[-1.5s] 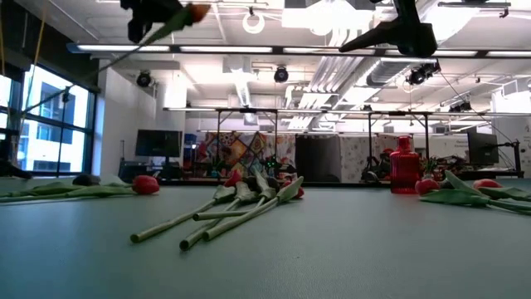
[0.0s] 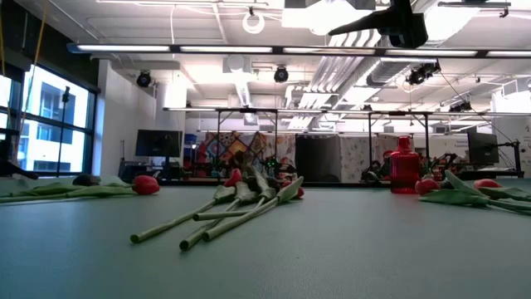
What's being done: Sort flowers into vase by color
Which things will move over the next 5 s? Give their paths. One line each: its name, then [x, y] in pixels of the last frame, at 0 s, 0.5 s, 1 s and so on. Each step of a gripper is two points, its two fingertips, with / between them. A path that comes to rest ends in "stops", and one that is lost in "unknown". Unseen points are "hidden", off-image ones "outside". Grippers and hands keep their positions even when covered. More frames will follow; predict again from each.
robot's right gripper: outside/[330, 32] outside/[328, 33] outside/[327, 33] outside/[327, 34] outside/[326, 15] outside/[319, 27] outside/[321, 30] stops

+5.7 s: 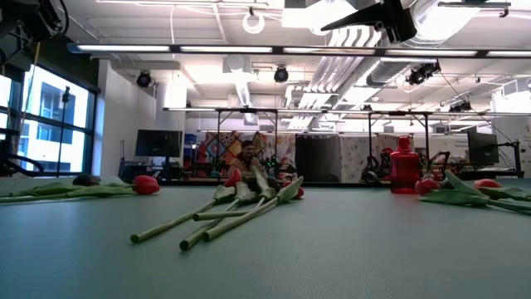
robot's left gripper: outside outside outside outside outside outside outside outside outside outside [181, 9]/outside
robot's right gripper: outside/[321, 28] outside/[320, 26] outside/[320, 27] outside/[322, 30] outside/[322, 29] outside/[325, 35] [320, 26]/[348, 67] [348, 75]/[383, 106] [368, 84]/[404, 113] [380, 95]/[416, 121] [437, 113]/[474, 128]

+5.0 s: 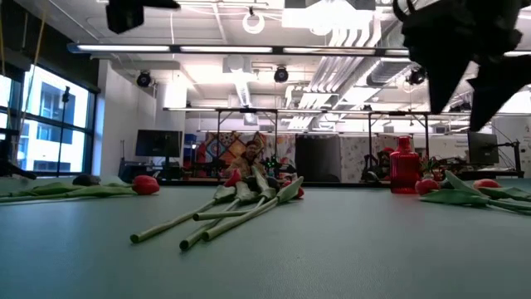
red tulip with green stem: hidden hidden hidden hidden hidden [466, 100] [413, 72] [324, 23] [301, 19] [278, 16] [230, 15]
robot's left gripper: [181, 9]/outside [214, 73]/[223, 55] [227, 88]/[234, 73] [216, 102]/[221, 89] [215, 103]/[221, 90] [233, 83]/[238, 68] [265, 25]/[265, 1] outside outside outside outside
robot's right gripper: [437, 113]/[474, 128] [456, 119]/[510, 128] [505, 159]/outside outside outside [504, 144]/[505, 144] [376, 23]/[376, 23] outside outside outside outside

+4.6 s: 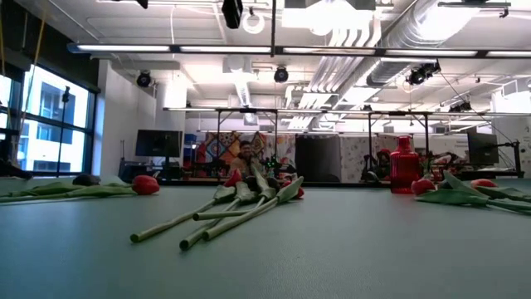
red tulip with green stem: [274, 15] [230, 15] hidden hidden hidden hidden hidden hidden hidden hidden hidden
robot's right gripper: outside outside outside outside outside/[337, 15] [326, 0]/[344, 21] outside/[333, 11] outside outside/[328, 6] outside/[329, 9] outside/[329, 12]

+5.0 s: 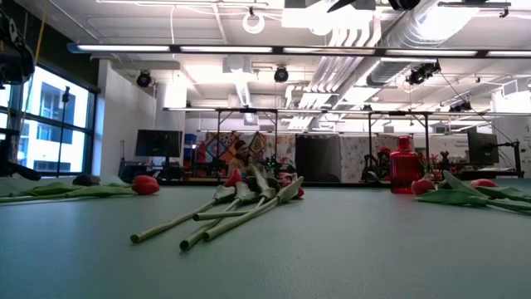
robot's left gripper: outside outside outside outside outside outside outside outside outside [90, 1]/outside [129, 14]/outside
robot's right gripper: outside/[329, 12] outside/[333, 10] [305, 11]/[331, 41] [304, 10]/[329, 40] [297, 4]/[321, 35] [302, 11]/[328, 40] [304, 11]/[329, 41] [305, 10]/[330, 41] [352, 64]/[383, 78] [460, 131]/[486, 122] [495, 168]/[518, 160]

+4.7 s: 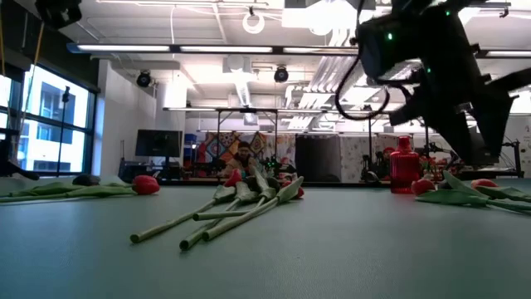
red tulip with green stem: [502, 191] [502, 191] [502, 191] [502, 191] [508, 193] [505, 193] [473, 155] [377, 76] [344, 39] [343, 27] [340, 29]
robot's left gripper: outside [145, 26]/outside [183, 40]/[187, 6] [200, 52]/[204, 17] [201, 52]/[204, 19] [198, 53]/[201, 26] [197, 52]/[199, 24] [222, 29]/outside outside outside outside
robot's right gripper: [475, 161]/[497, 154] [505, 165]/[529, 158] [513, 158]/outside outside [516, 204]/outside outside [488, 165]/[488, 165] [358, 68]/[358, 68] [309, 9]/[309, 9] outside outside

